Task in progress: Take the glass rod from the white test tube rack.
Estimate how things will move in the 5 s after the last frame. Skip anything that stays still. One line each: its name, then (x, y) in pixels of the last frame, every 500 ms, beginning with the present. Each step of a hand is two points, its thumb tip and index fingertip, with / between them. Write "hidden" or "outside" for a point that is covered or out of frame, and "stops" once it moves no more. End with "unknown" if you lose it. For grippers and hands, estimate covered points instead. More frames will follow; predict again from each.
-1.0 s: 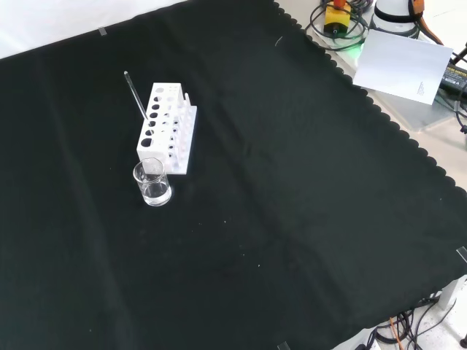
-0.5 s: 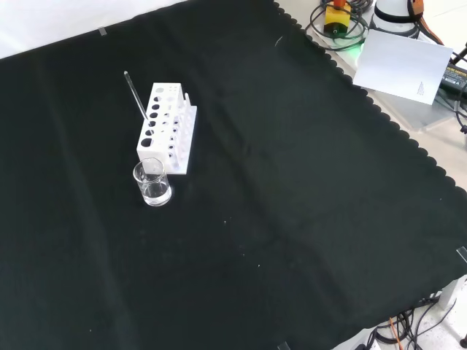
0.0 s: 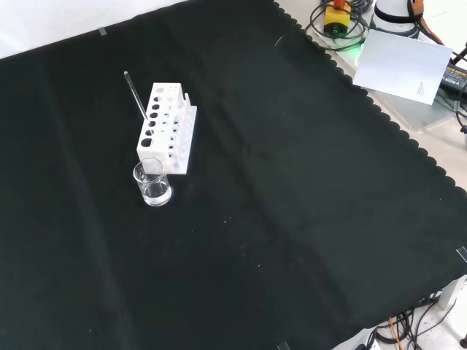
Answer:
white five-fingered robot hand: outside outside outside outside outside (125, 37)/(96, 38) (128, 52)/(101, 54) (130, 61)/(105, 63) (132, 69)/(110, 72) (132, 76)/(114, 79) (132, 80)/(117, 84)

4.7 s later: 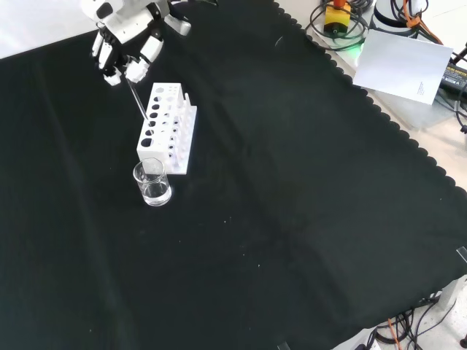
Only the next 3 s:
clear glass rod: (144, 113) (143, 113) (142, 109) (140, 101) (139, 93) (139, 82) (140, 73)
white five-fingered robot hand: (132, 78)/(115, 82) (132, 82)/(119, 86) (133, 80)/(123, 84) (137, 69)/(126, 71) (141, 58)/(129, 59) (145, 46)/(133, 45) (148, 36)/(135, 36)

